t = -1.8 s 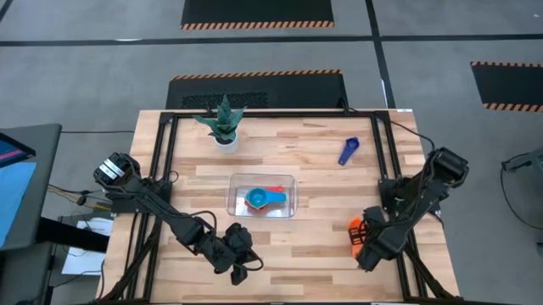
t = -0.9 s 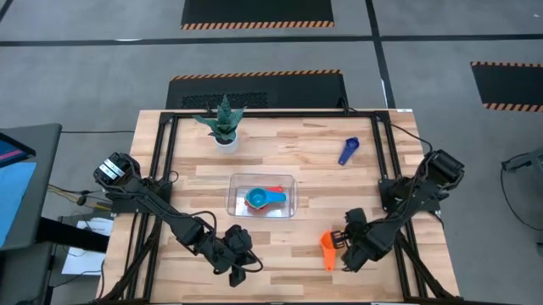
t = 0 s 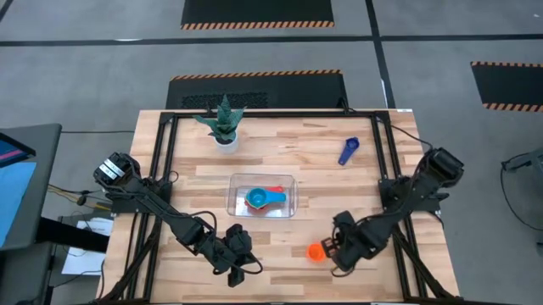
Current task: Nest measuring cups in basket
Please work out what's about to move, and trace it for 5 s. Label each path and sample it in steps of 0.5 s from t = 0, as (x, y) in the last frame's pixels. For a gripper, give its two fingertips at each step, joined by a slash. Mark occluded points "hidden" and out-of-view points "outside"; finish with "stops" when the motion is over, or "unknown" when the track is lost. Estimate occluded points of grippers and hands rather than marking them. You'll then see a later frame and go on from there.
orange measuring cup: (322, 252) (321, 251) (296, 249) (281, 249) (281, 249) (282, 247) (283, 247) (283, 247) (277, 247) (273, 244) (272, 242)
robot's left gripper: (256, 261)/(256, 261) (256, 261)/(256, 261) (255, 261)/(255, 261) (255, 260)/(255, 260) (259, 260)/(259, 260) (267, 242)/(267, 242) (269, 248)/(269, 248) (244, 260)/(244, 260) (237, 264)/(237, 264) (236, 264)/(236, 264) (245, 263)/(245, 263)
robot's right gripper: (338, 237)/(338, 237) (332, 249)/(332, 249) (299, 247)/(299, 247) (314, 252)/(314, 252) (308, 247)/(308, 246) (308, 247)/(308, 247) (303, 251)/(303, 251) (295, 251)/(295, 251) (292, 258)/(292, 258) (280, 258)/(280, 258) (328, 218)/(329, 217)

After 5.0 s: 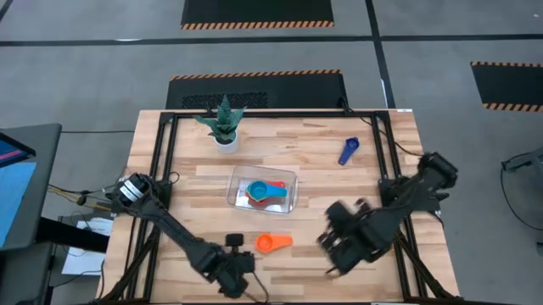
orange measuring cup: (272, 242) (272, 242) (272, 242) (272, 242) (272, 242) (272, 242) (272, 241) (269, 233) (266, 226) (265, 212) (263, 187)
robot's left gripper: (245, 263)/(245, 263) (270, 255)/(270, 257) (265, 241)/(263, 252) (266, 239)/(262, 253) (267, 245)/(262, 257) (263, 242)/(258, 254) (267, 243)/(263, 255) (266, 240)/(262, 251) (261, 246)/(261, 247) (255, 221)/(255, 221) (252, 201)/(252, 201)
robot's right gripper: (328, 218)/(329, 217) (349, 196)/(350, 195) (348, 199)/(350, 198) (348, 199)/(350, 198) (348, 200)/(350, 199) (349, 201)/(350, 199) (348, 201)/(350, 200) stops

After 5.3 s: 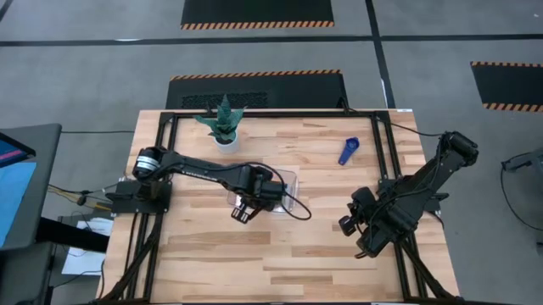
robot's left gripper: (255, 199)/(255, 199) (256, 197)/(255, 197) (259, 195)/(258, 197) (257, 195)/(256, 197) (258, 191)/(255, 197) (234, 191)/(233, 199) (224, 202)/(224, 210) (221, 189)/(223, 197) (228, 184)/(228, 193) (236, 184)/(237, 193) (236, 183)/(238, 192)
robot's right gripper: (346, 204)/(348, 203) (346, 204)/(348, 203) (346, 204)/(348, 203) (346, 205)/(347, 203) (346, 205)/(347, 203) (345, 205)/(347, 203) (326, 179)/(328, 177) (308, 141)/(310, 139) (330, 141)/(331, 140) (336, 141)/(341, 137) (342, 146)/(351, 139)

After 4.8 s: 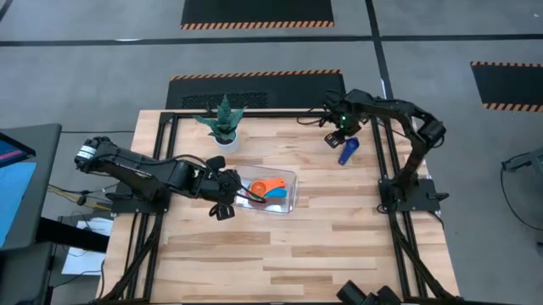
dark blue measuring cup: (349, 151) (349, 151) (350, 152) (349, 156) (314, 127) (279, 99) hidden hidden hidden hidden hidden
robot's left gripper: (236, 184)/(238, 192) (236, 181)/(238, 190) (236, 181)/(238, 190) (236, 181)/(238, 190) (226, 187)/(227, 196) (216, 205)/(218, 214) (209, 225)/(212, 232) (208, 226)/(211, 233) (209, 225)/(212, 233) stops
robot's right gripper: (340, 144)/(348, 138) (342, 148)/(351, 144) (342, 155)/(351, 151) (341, 154)/(341, 154) (316, 142)/(316, 142) (276, 104)/(276, 104) (251, 114)/(251, 113) (239, 142)/(239, 142) (248, 173)/(248, 172) (259, 186)/(259, 186) (260, 190)/(260, 189)

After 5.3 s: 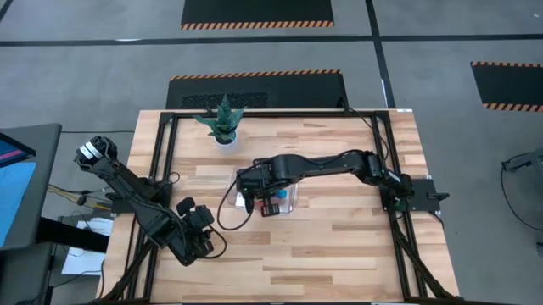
dark blue measuring cup: (267, 191) (267, 192) (266, 193) hidden hidden hidden hidden hidden (251, 190) (251, 190) hidden
robot's right gripper: (260, 192)/(260, 192) (258, 192)/(258, 191) (258, 196)/(258, 195) (262, 194)/(262, 194) (264, 192)/(264, 192) (263, 190)/(262, 188) (263, 190)/(263, 189) (263, 190)/(263, 189) (262, 194)/(261, 191) (262, 194)/(260, 191) (273, 201)/(273, 197)

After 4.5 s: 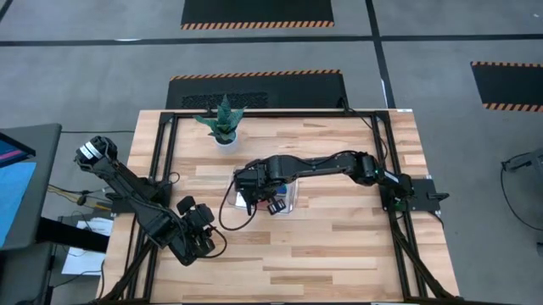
dark blue measuring cup: (251, 190) hidden hidden hidden hidden hidden hidden hidden (266, 185) stops
robot's left gripper: (212, 219)/(216, 227) (212, 220)/(216, 227) (212, 219)/(216, 227) (212, 219)/(216, 227) (212, 219)/(216, 227) (212, 219)/(216, 227) (212, 219)/(216, 227) (210, 225)/(213, 233) (232, 196)/(234, 204) (239, 192)/(240, 200) (240, 190)/(241, 199)
robot's right gripper: (262, 194)/(260, 191) (273, 201)/(273, 197) (274, 205)/(273, 202) (277, 202)/(277, 199) (279, 200)/(279, 197) (278, 192)/(278, 189) (283, 198)/(283, 194) (283, 190)/(284, 186) (304, 181)/(305, 177) (306, 184)/(308, 179) (306, 178)/(307, 174)

